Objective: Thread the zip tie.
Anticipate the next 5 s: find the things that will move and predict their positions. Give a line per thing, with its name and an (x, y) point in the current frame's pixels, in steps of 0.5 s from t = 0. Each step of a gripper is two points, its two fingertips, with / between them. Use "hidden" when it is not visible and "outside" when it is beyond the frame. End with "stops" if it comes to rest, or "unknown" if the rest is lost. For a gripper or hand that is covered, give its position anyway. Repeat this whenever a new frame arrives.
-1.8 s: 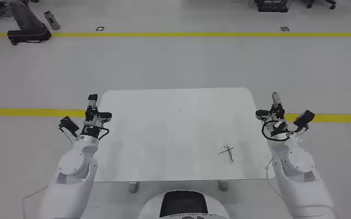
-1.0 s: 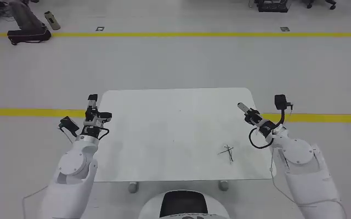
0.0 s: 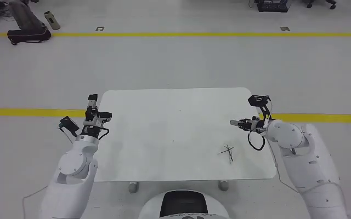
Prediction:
robot's right gripper: (229, 122)/(252, 122) (228, 141)/(253, 132) (222, 146)/(246, 137) (218, 150)/(242, 143) (218, 151)/(243, 145) (217, 150)/(243, 146) (215, 151)/(241, 147) (216, 150)/(242, 146) (223, 152)/(233, 150) (223, 154)/(231, 152) (224, 154)/(230, 153)

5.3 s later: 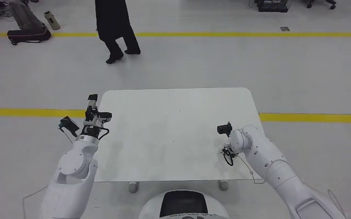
black zip tie: (229, 154) (229, 154) (229, 154) (229, 154) (228, 149) (227, 144) (226, 139) (225, 120) (225, 119) (226, 118) (228, 117)
robot's right gripper: (225, 154)/(230, 153) (226, 154)/(230, 153) (225, 154)/(229, 154) (227, 154)/(227, 154) (228, 151)/(228, 151) (228, 144)/(228, 144) (225, 138)/(225, 138) (224, 120)/(224, 120) (224, 118)/(224, 118) (225, 117)/(225, 117) (227, 117)/(227, 117)

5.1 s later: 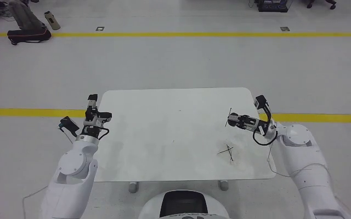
black zip tie: (228, 117) (220, 118) (212, 120) (205, 120) (202, 120) (201, 123) (202, 125) (202, 123) (201, 125) stops
robot's left gripper: (106, 114)/(93, 95) (123, 115)/(114, 99) (147, 123)/(142, 108) (164, 131)/(164, 116) (184, 135)/(185, 118) (187, 136)/(189, 119) (194, 135)/(195, 117) (194, 136)/(196, 118) (192, 137)/(195, 119) (193, 133)/(195, 122) (194, 132)/(195, 123)
robot's right gripper: (227, 117)/(227, 117) (216, 117)/(216, 117) (208, 119)/(208, 119) (206, 121)/(205, 121) (201, 120)/(201, 120) (200, 122)/(200, 122) (201, 124)/(201, 124) (202, 122)/(202, 122) (200, 124)/(200, 124) (199, 123)/(199, 123) (198, 124)/(198, 124)

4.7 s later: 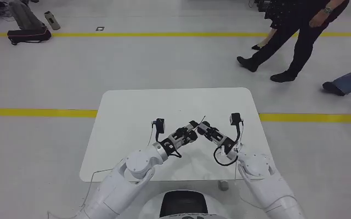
black zip tie: (199, 124) (197, 125) (196, 125) (195, 125) (193, 125) (191, 124) (186, 127) (186, 126) (184, 127) (183, 130) (182, 133)
robot's left gripper: (194, 132)/(195, 123) (194, 132)/(195, 124) (195, 130)/(195, 127) (194, 129)/(194, 129) (193, 130)/(193, 129) (190, 129)/(190, 129) (185, 133)/(185, 133) (183, 130)/(183, 129) (180, 134)/(180, 134) (179, 133)/(179, 133) (176, 137)/(176, 137)
robot's right gripper: (198, 124)/(198, 124) (197, 125)/(197, 125) (196, 124)/(196, 124) (195, 124)/(195, 124) (196, 122)/(197, 128) (199, 123)/(202, 128) (204, 128)/(211, 128) (204, 126)/(213, 124) (203, 128)/(215, 122) (203, 129)/(214, 122) (201, 134)/(212, 124)

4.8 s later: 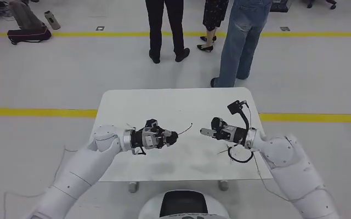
black zip tie: (183, 132) (181, 134) (180, 136) (176, 136) (174, 135) (176, 136) (178, 138) (179, 137) (179, 138) (180, 137) (182, 137)
robot's left gripper: (178, 136)/(178, 136) (177, 138)/(177, 137) (176, 138)/(176, 138) (170, 138)/(170, 137) (168, 138)/(168, 138) (171, 138)/(171, 138) (172, 140)/(172, 139) stops
robot's right gripper: (200, 132)/(212, 123) (207, 130)/(212, 128) (204, 130)/(210, 127) (194, 126)/(202, 126) (191, 126)/(197, 126) (189, 127)/(193, 127) (186, 128)/(189, 128) (187, 129)/(189, 129) (186, 130)/(187, 130) stops

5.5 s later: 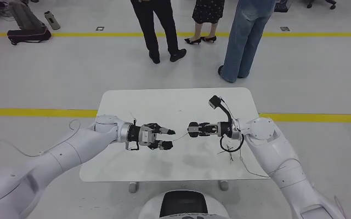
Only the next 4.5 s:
black zip tie: (183, 136) (183, 128) (185, 124) (188, 124) (188, 124) (191, 123) (191, 124) (191, 124) stops
robot's left gripper: (173, 145)/(174, 133) (168, 147)/(168, 113) (168, 145)/(167, 115) (168, 130)/(169, 115) (167, 124)/(170, 112) (168, 119)/(178, 119) (170, 116)/(181, 118) (176, 109)/(193, 124) (178, 112)/(195, 130) (182, 114)/(198, 133)
robot's right gripper: (187, 130)/(187, 130) (190, 122)/(190, 122) (192, 120)/(192, 120) (196, 122)/(196, 122) (197, 121)/(197, 121) (200, 121)/(200, 121) (199, 121)/(199, 121) (200, 122)/(200, 122) (199, 121)/(198, 121) (197, 122)/(197, 123)

